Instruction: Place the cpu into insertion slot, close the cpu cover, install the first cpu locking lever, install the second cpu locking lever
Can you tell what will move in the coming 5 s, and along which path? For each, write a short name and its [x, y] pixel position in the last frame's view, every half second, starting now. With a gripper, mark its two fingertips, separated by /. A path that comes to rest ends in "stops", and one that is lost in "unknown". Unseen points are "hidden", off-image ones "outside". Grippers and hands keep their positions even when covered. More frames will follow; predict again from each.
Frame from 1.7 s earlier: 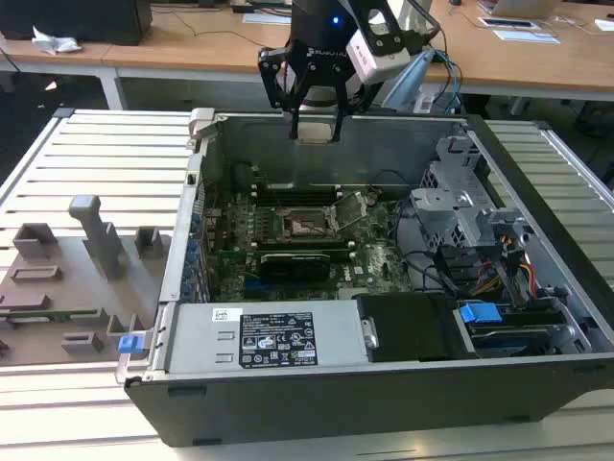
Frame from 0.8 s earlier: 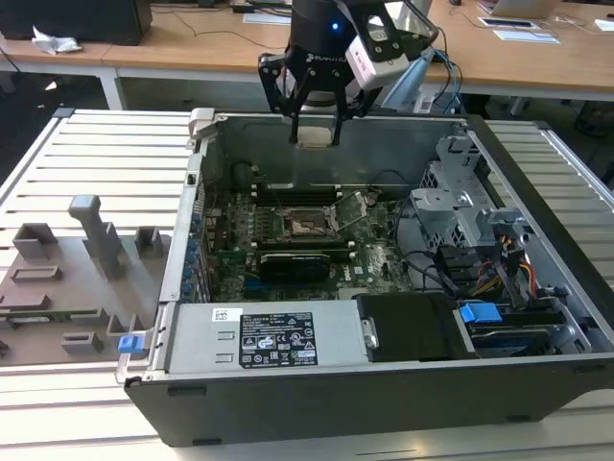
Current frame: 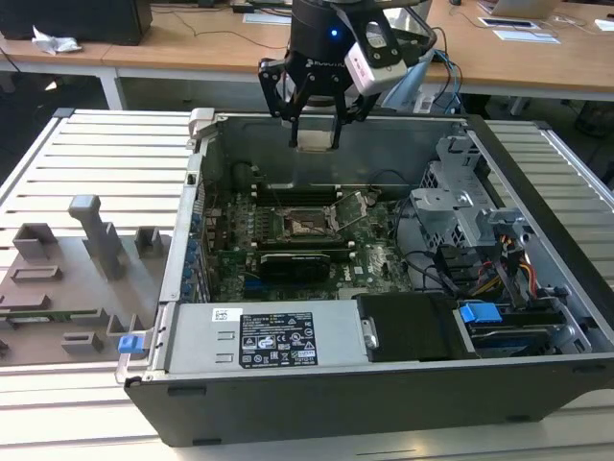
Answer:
silver square CPU: [314, 141] [314, 144] [314, 146] [313, 149] [313, 152] [312, 155] [312, 158] [312, 161] [311, 163] stops
gripper: [331, 147]/[296, 146] [330, 150]/[296, 148] [330, 153]/[296, 152] [329, 156]/[296, 155] [329, 160]/[295, 158] [328, 163]/[295, 162] [328, 165]/[295, 164] [328, 167]/[295, 166] [328, 170]/[295, 169] stops

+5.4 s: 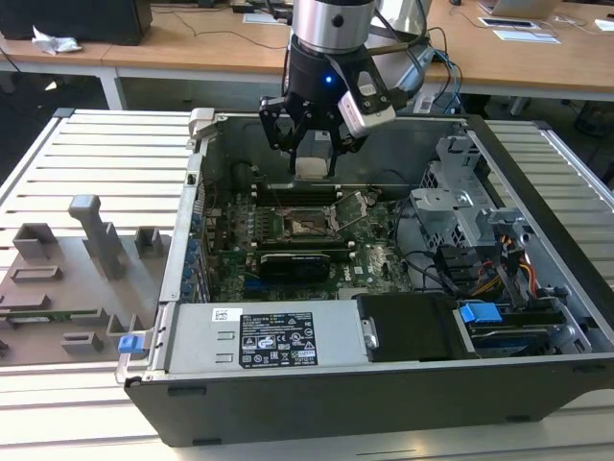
silver square CPU: [311, 168] [311, 171] [311, 173] [311, 175] [310, 177] [310, 178] [310, 181] [310, 182] [309, 185] stops
gripper: [327, 175]/[295, 174] [326, 178]/[294, 176] [326, 180]/[294, 179] [326, 182]/[294, 180] [326, 183]/[294, 182] [325, 185]/[294, 184] [325, 187]/[294, 186] [325, 189]/[294, 188] [325, 191]/[294, 190] stops

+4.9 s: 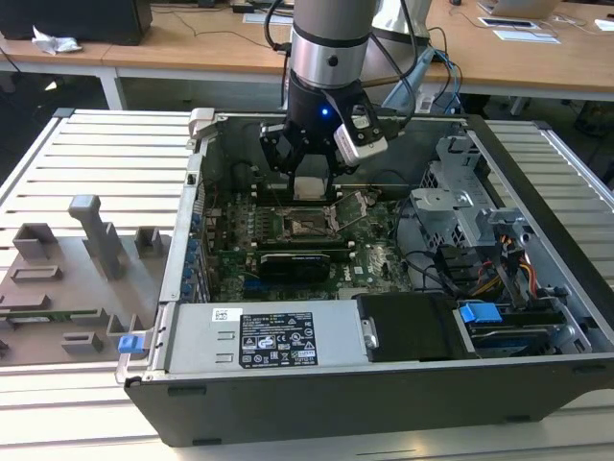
silver square CPU: [309, 188] [309, 189] [309, 191] [309, 192] [308, 194] [308, 195] [308, 196] [309, 197] [313, 196] [315, 198] [316, 201]
gripper: [324, 194]/[293, 193] [324, 195]/[293, 194] [324, 197]/[293, 196] [324, 198]/[293, 197] [324, 199]/[293, 198] [323, 201]/[293, 200] [323, 203]/[293, 202] [324, 202]/[294, 202] [328, 201]/[298, 200] [329, 204]/[300, 204] [331, 206]/[302, 205]

